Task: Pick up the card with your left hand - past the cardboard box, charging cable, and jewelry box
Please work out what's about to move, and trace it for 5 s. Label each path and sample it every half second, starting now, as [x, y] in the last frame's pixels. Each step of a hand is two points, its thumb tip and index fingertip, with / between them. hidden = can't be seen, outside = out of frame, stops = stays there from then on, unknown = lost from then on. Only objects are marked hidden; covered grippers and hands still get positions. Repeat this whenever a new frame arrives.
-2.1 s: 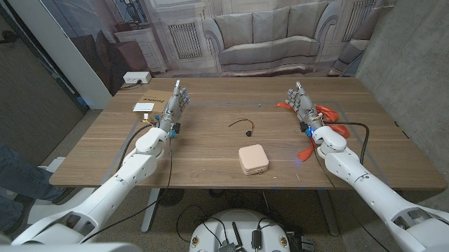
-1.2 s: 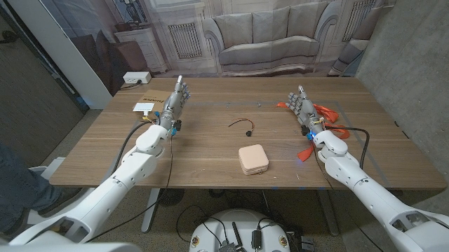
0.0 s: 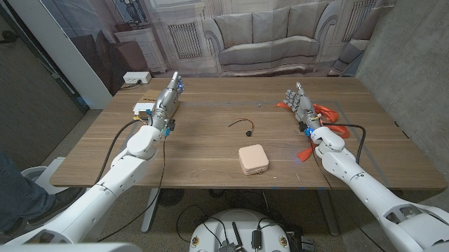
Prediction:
left robot hand: [176, 72]/[180, 78] [175, 74]/[177, 80] [173, 76]/[174, 82] [170, 77]/[171, 81] [168, 78]/[168, 81] [167, 80]/[164, 81] [163, 83]/[161, 82] [159, 87]/[156, 84] [156, 90]/[152, 85] [155, 93]/[148, 87] [153, 98]/[145, 91]

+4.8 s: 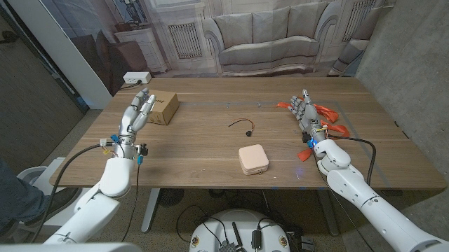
left robot hand: [154, 96]/[147, 89] [152, 101]/[143, 93] [154, 107]/[141, 96] [156, 110]/[140, 98] [158, 112]/[139, 100] [159, 114]/[138, 101] [157, 116]/[135, 102] [155, 118]/[132, 103] [154, 120]/[130, 104] stops

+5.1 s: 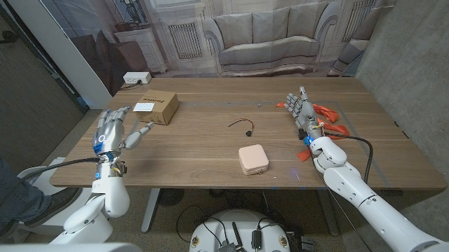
left robot hand: [154, 123]/[130, 107] [150, 123]/[127, 106] [151, 123]/[128, 106] [152, 122]/[131, 104] [153, 120]/[134, 102] [152, 120]/[134, 102] [149, 120]/[131, 102] [146, 120]/[129, 102] [144, 119]/[127, 101] [146, 118]/[129, 100] [147, 116]/[131, 98]
right robot hand: [302, 87]/[290, 94] [306, 85]/[293, 92] [311, 84]/[298, 92] [314, 85]/[300, 93] [316, 86]/[302, 94] [319, 85]/[304, 93] [317, 85]/[303, 93] stops

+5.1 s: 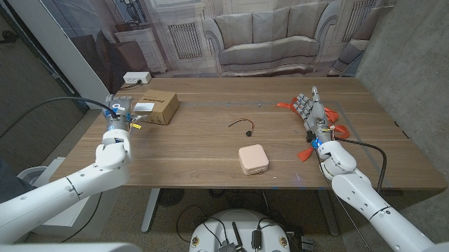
left robot hand: [147, 116]/[132, 98] [143, 115]/[133, 97] [144, 117]/[134, 98] [145, 119]/[137, 99] [146, 121]/[140, 100] [148, 122]/[143, 102] [149, 123]/[146, 104] [149, 124]/[147, 105] [149, 125]/[147, 107] stops

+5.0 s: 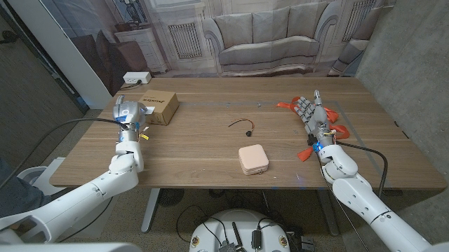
white card: [145, 110] [145, 109] [142, 108] [140, 105] hidden hidden hidden hidden [140, 78] [138, 73] [134, 65]
left robot hand: [148, 127]/[148, 110] [149, 125]/[148, 110] [151, 123]/[149, 108] [151, 120]/[149, 106] [151, 116]/[149, 102] [153, 106]/[151, 97] [151, 96]/[149, 91] [151, 89]/[148, 85] [151, 83]/[147, 78] [149, 76]/[145, 71] [146, 68]/[141, 63]

